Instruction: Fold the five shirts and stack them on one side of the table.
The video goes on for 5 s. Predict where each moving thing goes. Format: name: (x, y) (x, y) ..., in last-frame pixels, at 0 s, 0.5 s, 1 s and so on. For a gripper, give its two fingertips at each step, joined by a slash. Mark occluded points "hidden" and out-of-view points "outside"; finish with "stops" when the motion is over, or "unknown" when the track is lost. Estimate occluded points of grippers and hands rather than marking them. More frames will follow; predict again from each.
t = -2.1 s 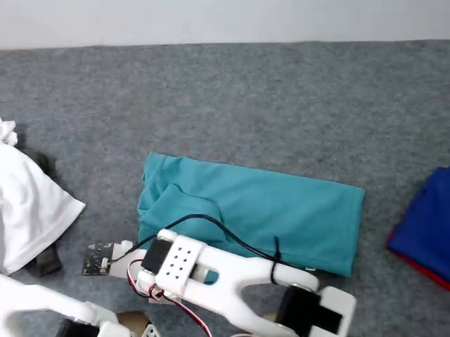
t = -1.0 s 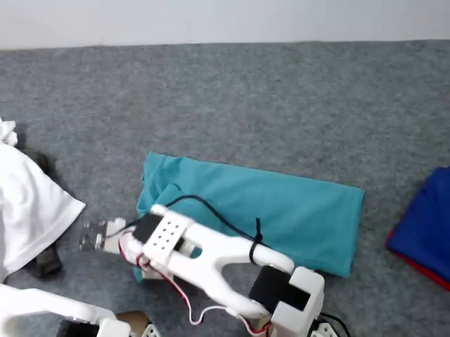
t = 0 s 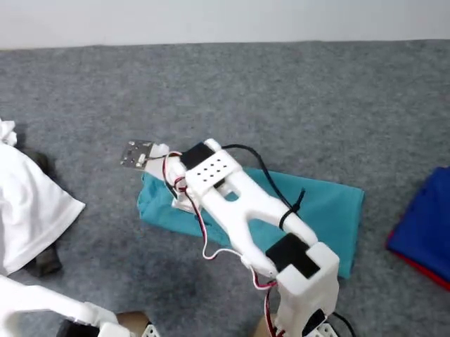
left gripper: outside outside outside outside outside (29, 219)/(16, 220) (59, 203)/(46, 204) (80, 191)/(66, 192) (64, 194)/(51, 195) (49, 197)/(36, 199) (49, 197)/(36, 199)
right gripper: (185, 199)/(189, 194) (199, 189)/(208, 183) (205, 199)/(215, 191) (221, 199)/(231, 191) (248, 182)/(262, 174) (277, 174)/(293, 168) (310, 204)/(329, 204) (336, 228)/(357, 232) (336, 225)/(351, 227) (335, 221)/(346, 223) (347, 223)/(353, 225)

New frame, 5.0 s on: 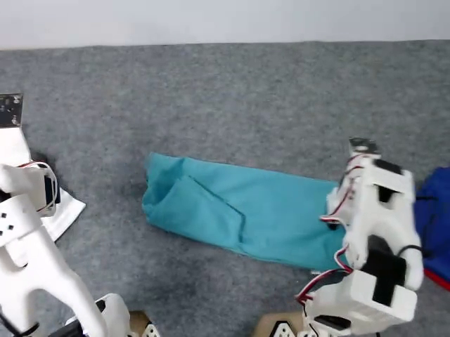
teal shirt: (261, 213) (298, 213) (280, 211) (262, 209) (246, 207) (236, 204) (231, 203) (227, 204) stops
left gripper: (49, 197)/(36, 199) (49, 197)/(36, 198) (50, 198)/(37, 199) (51, 199)/(38, 200) (53, 201)/(41, 202) (55, 201)/(42, 202) (55, 201)/(42, 202) (55, 201)/(42, 202) (55, 201)/(42, 202) (39, 217)/(27, 220) (20, 224)/(8, 227)
right gripper: (347, 223)/(353, 225) (379, 211)/(385, 211) (328, 204)/(334, 203) (278, 198)/(283, 195) (243, 190)/(249, 186) (214, 181)/(220, 177) (192, 181)/(197, 177) (176, 189)/(181, 184) (197, 176)/(208, 168) (228, 217)/(236, 212) (192, 237)/(199, 230)

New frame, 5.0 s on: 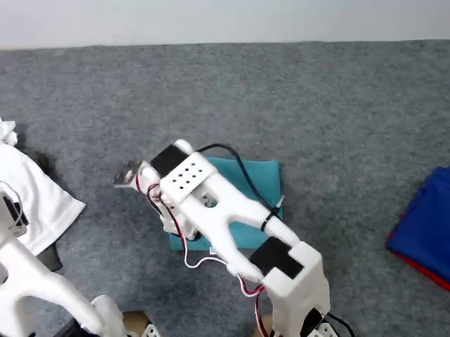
teal shirt: (225, 204) (225, 204) (225, 204) (225, 204) (225, 204) (225, 204) (226, 204) (229, 206) (236, 209) stops
left gripper: (20, 224)/(8, 227) (20, 224)/(8, 227) (20, 224)/(8, 227) (20, 224)/(8, 227) (20, 224)/(8, 227) (19, 224)/(8, 227) (20, 223)/(9, 226) (25, 220)/(14, 223) stops
right gripper: (192, 237)/(199, 230) (221, 222)/(229, 216) (183, 222)/(190, 215) (186, 231)/(193, 225) (180, 233)/(187, 227) (211, 209)/(219, 204) (253, 218)/(263, 216) (267, 242)/(278, 240) (279, 226)/(291, 225) (279, 188)/(292, 188) (274, 175)/(286, 175)

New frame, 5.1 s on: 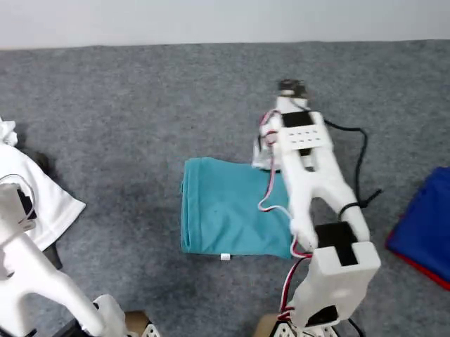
teal shirt: (237, 208) (237, 208) (235, 207) (234, 206) (234, 206) (234, 206) (234, 206) (234, 205) (241, 202) (274, 188) (302, 176)
left gripper: (27, 219)/(16, 222) (38, 227)/(27, 230) stops
right gripper: (273, 173)/(285, 173) (214, 183)/(226, 180) (206, 171)/(217, 168) (204, 165)/(216, 162) (228, 187)/(243, 186) (242, 221)/(263, 217) (243, 222)/(260, 219) (244, 224)/(258, 221) (258, 218)/(269, 216) (300, 197)/(308, 193) (331, 178)/(342, 173)

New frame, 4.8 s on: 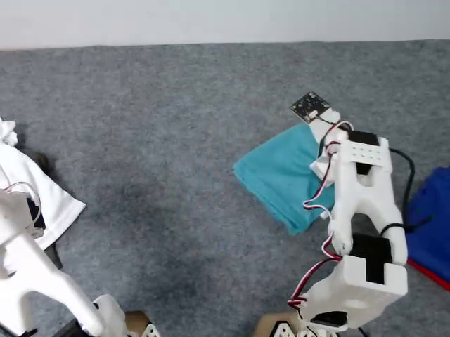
teal shirt: (302, 176) (304, 176) (304, 176) (304, 176) (307, 177) (323, 183) (338, 189) (357, 195) (387, 204) (416, 213) (441, 221)
left gripper: (38, 228)/(27, 231) (38, 228)/(27, 231) (37, 227)/(25, 230) (37, 227)/(25, 230) (36, 227)/(25, 229) (36, 226)/(24, 228) (35, 225)/(24, 228) (35, 223)/(24, 226) (38, 221)/(27, 223) (41, 218)/(30, 221) (44, 216)/(32, 218)
right gripper: (333, 180)/(340, 176) (330, 175)/(346, 169) (294, 168)/(320, 173) (292, 172)/(311, 178) (294, 175)/(308, 182) (315, 176)/(327, 181) (337, 176)/(346, 181) (360, 179)/(367, 183) (391, 191)/(396, 196) (422, 203)/(426, 209) (446, 213)/(449, 219)

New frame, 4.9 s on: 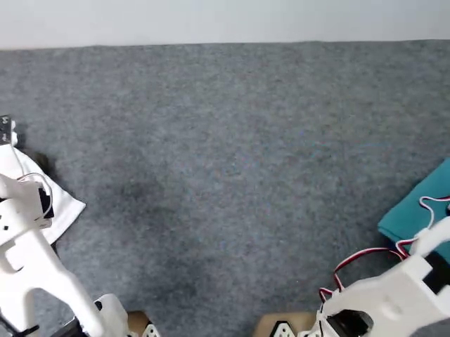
white shirt: (25, 204) (25, 204) (25, 204) (25, 204) (25, 204) (25, 204) (25, 204) (25, 204) (26, 204) (26, 204) (18, 196)
left gripper: (44, 216)/(32, 218) (44, 216)/(32, 218) (44, 216)/(32, 218) (44, 217)/(33, 219) (44, 217)/(33, 219) (45, 218)/(34, 220) (54, 221)/(38, 221) (64, 224)/(43, 221) (72, 224)/(47, 220) (73, 214)/(51, 211) (44, 176)/(38, 176)
right gripper: (446, 213)/(449, 219) outside (447, 213)/(449, 224) outside outside outside outside outside (378, 223)/(395, 225) (374, 223)/(391, 224) (374, 223)/(391, 224)

